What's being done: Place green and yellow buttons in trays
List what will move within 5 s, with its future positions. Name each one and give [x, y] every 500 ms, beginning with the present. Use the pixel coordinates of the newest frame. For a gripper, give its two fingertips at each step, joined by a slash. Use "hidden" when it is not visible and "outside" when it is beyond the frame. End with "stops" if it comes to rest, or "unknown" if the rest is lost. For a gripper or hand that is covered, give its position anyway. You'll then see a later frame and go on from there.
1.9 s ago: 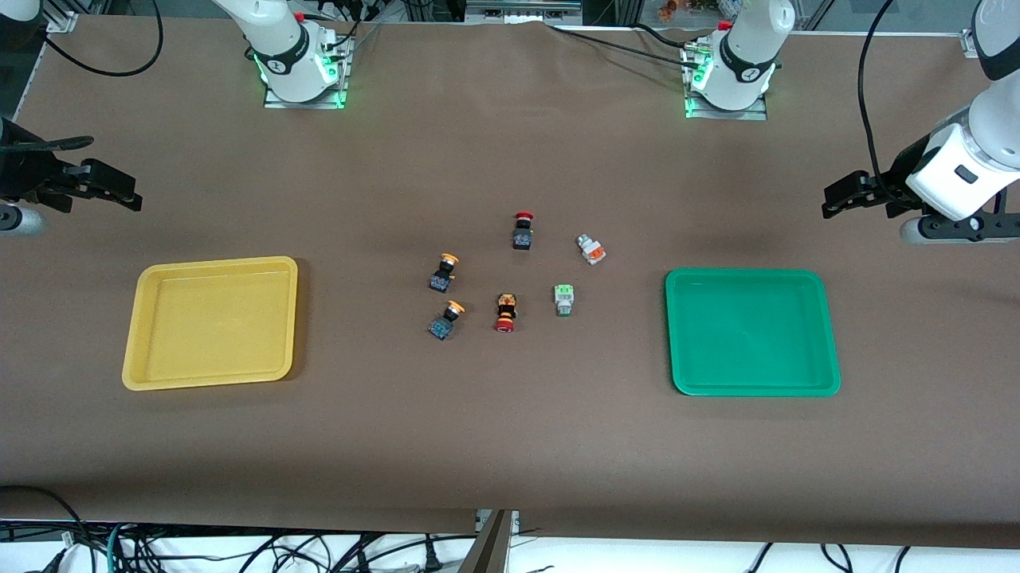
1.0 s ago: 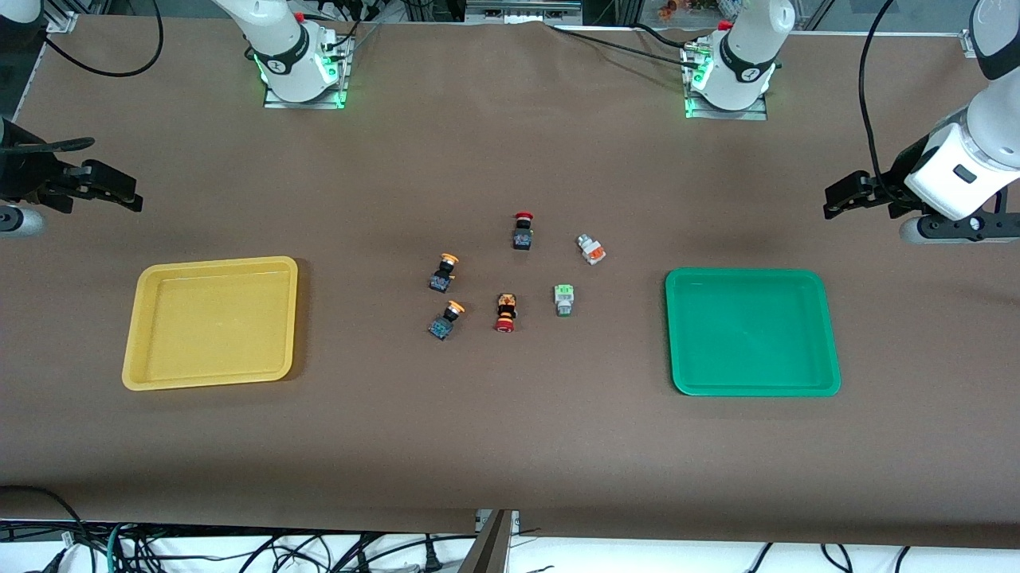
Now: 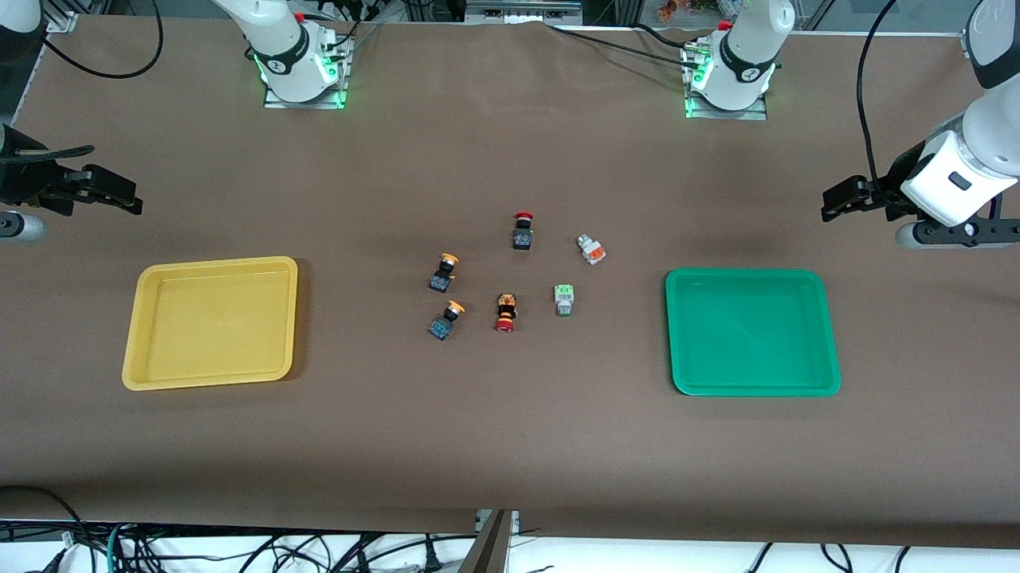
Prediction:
yellow-capped black button: [443, 272] [443, 272] [443, 272] [443, 272] [443, 272] [443, 272] [442, 273] [438, 276] [433, 279] [395, 288] [259, 311]
robot's left gripper: [825, 215]/[885, 214] [825, 216]/[884, 214] [825, 216]/[884, 215] [824, 216]/[883, 215] [822, 217]/[880, 216] [814, 218]/[876, 220] [810, 218]/[871, 220] [794, 221]/[853, 225] [730, 253]/[781, 251] [649, 256]/[694, 244] [626, 267]/[665, 250]
robot's right gripper: [74, 209]/[137, 208] [74, 212]/[137, 211] [76, 219]/[139, 217] [105, 239]/[164, 237] [219, 287]/[271, 287] [375, 282]/[419, 293] [411, 263]/[450, 275] [421, 260]/[458, 273] [428, 267]/[455, 276] [399, 294]/[417, 299] [238, 319]/[258, 320]

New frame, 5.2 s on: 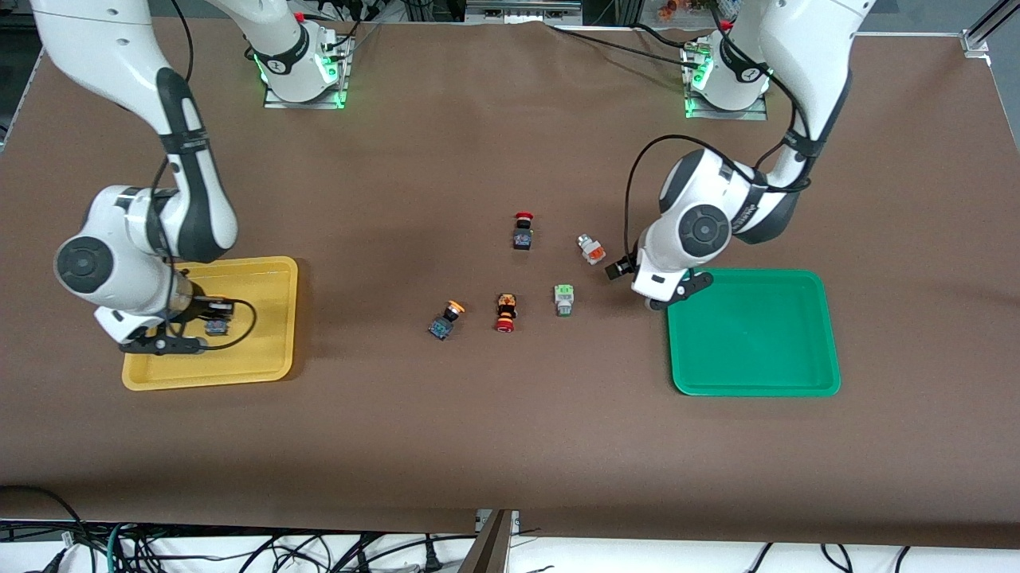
yellow-capped black button: [215, 318] [204, 318] [193, 317] [193, 317] [193, 317] hidden hidden hidden hidden hidden [193, 317]
yellow-capped black button: [446, 320] [446, 320] [446, 320] [446, 320] [446, 320] [406, 319] [334, 317] [262, 315] [233, 313] [239, 312] [244, 310]
white and orange button: [591, 248] hidden hidden hidden hidden hidden hidden [722, 326] stops
robot's left gripper: [615, 269]/[652, 251] [574, 256]/[608, 236] [575, 259]/[609, 239] [583, 253]/[597, 244] [614, 257]/[632, 251] [706, 303]/[726, 302] [713, 321]/[732, 321] [713, 322]/[731, 322] [706, 322]/[740, 322] [691, 322]/[733, 321] [597, 305]/[638, 298]
robot's right gripper: [207, 316]/[227, 317] [177, 317]/[197, 316] [198, 340]/[243, 339] [323, 329]/[364, 343] [411, 327]/[447, 347] [435, 327]/[458, 340] [389, 338]/[407, 344] [235, 330]/[256, 330] [230, 318]/[249, 317] [194, 334]/[240, 331] [144, 307]/[197, 304]

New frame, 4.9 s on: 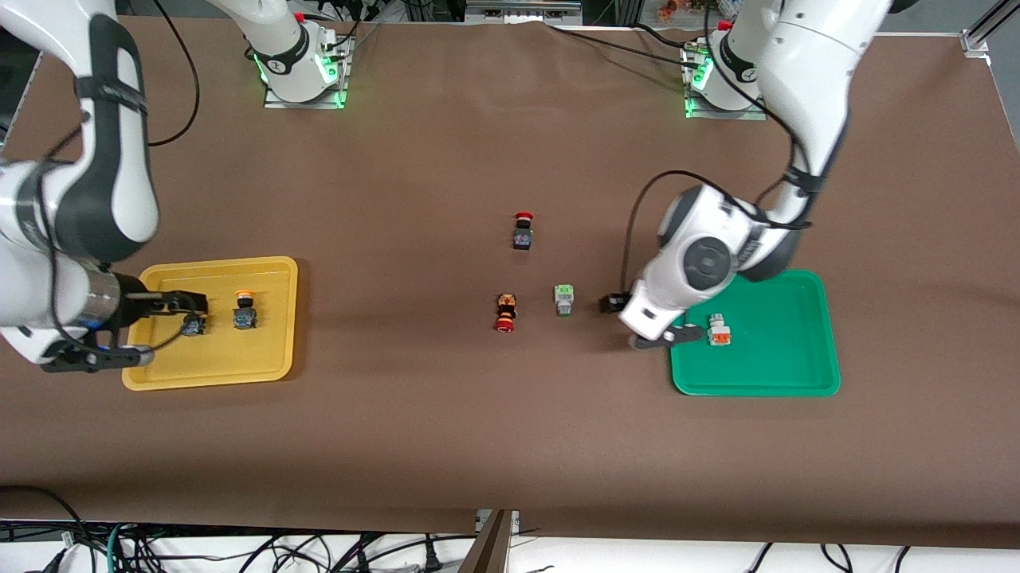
white and green button: [563, 299] hidden hidden hidden hidden hidden hidden [789, 349] [767, 343] stops
robot's left gripper: [609, 308]/[651, 302] [538, 286]/[577, 276] [545, 297]/[583, 287] [544, 292]/[575, 285] [558, 299]/[576, 297] [622, 328]/[642, 328] [713, 341]/[733, 346] [774, 328]/[792, 334] [764, 324]/[786, 330] [760, 318]/[802, 330] [756, 312]/[804, 326]
robot's right gripper: [150, 311]/[203, 308] [91, 237]/[151, 230] [65, 186]/[133, 178] stops

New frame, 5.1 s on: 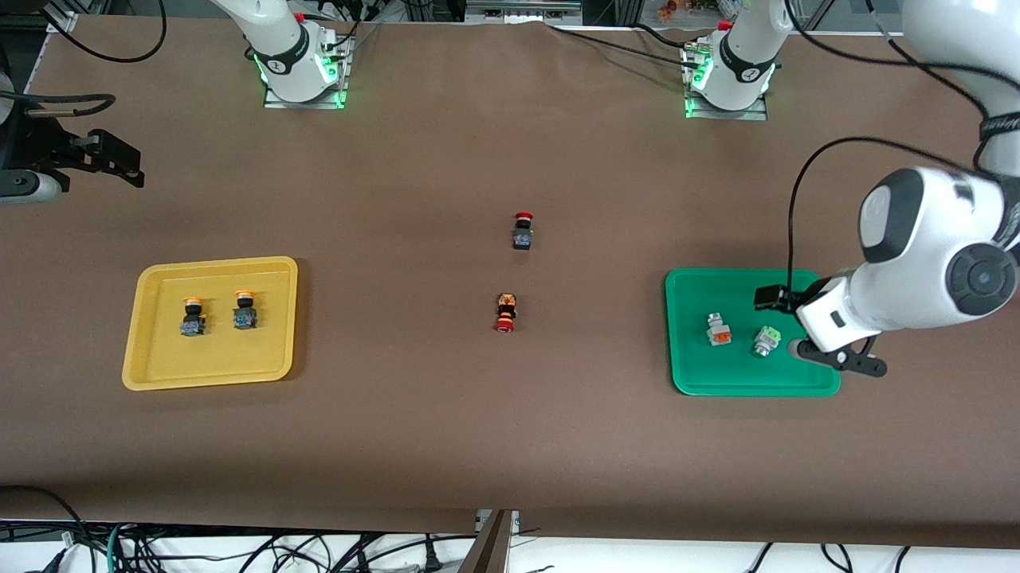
robot's left gripper: [760, 304]/[810, 317] [831, 201]/[898, 208] [834, 187]/[895, 189] [832, 186]/[894, 188] [835, 189]/[896, 190] [837, 187]/[898, 189] [838, 180]/[899, 182] [844, 177]/[903, 177] stops

